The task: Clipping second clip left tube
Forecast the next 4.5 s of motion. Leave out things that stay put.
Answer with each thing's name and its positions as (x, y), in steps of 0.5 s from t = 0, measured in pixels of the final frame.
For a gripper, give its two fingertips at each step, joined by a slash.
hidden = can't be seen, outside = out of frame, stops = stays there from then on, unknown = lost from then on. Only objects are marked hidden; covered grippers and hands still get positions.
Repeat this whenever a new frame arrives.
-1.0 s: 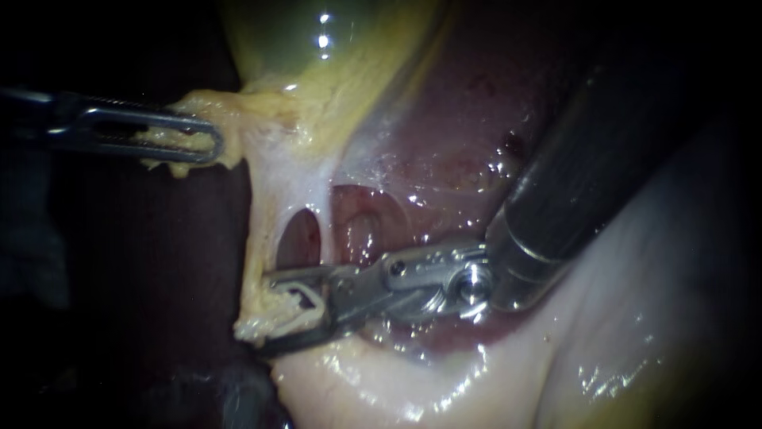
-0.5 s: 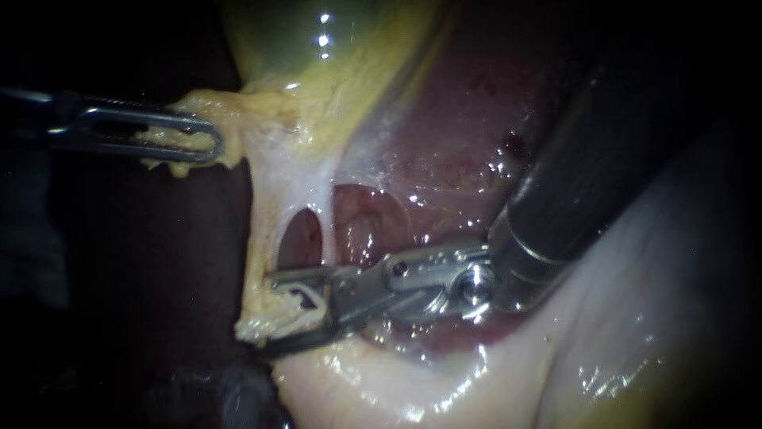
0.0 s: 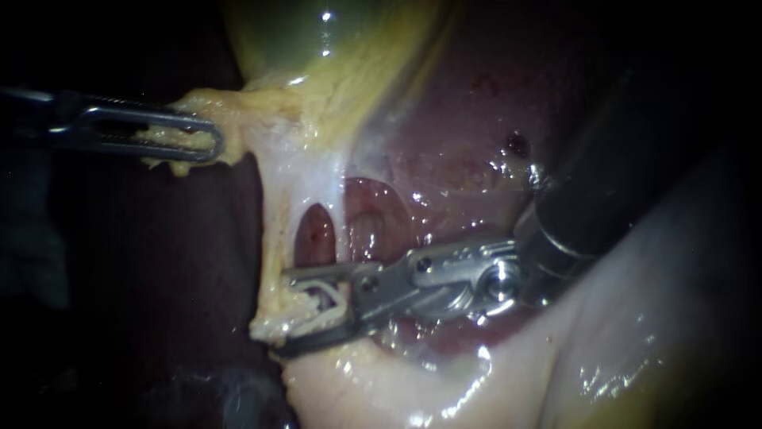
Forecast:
white surgical clip: (308, 306) (354, 299) (367, 293) (361, 279) (352, 276) (328, 293) (300, 315) (288, 326) (285, 330) (283, 334)
yellowish tissue tube: (277, 265) (301, 262) (304, 261) (304, 260) (303, 259) (298, 262) (292, 265) (289, 268) stops
right gripper: (272, 279)/(273, 352) (316, 271)/(310, 342) (327, 266)/(326, 337) (327, 257)/(316, 319) (320, 256)/(306, 314) (292, 274)/(283, 329) (259, 296)/(258, 349) (244, 311)/(247, 356) (241, 321)/(245, 353) (238, 332)/(243, 351)

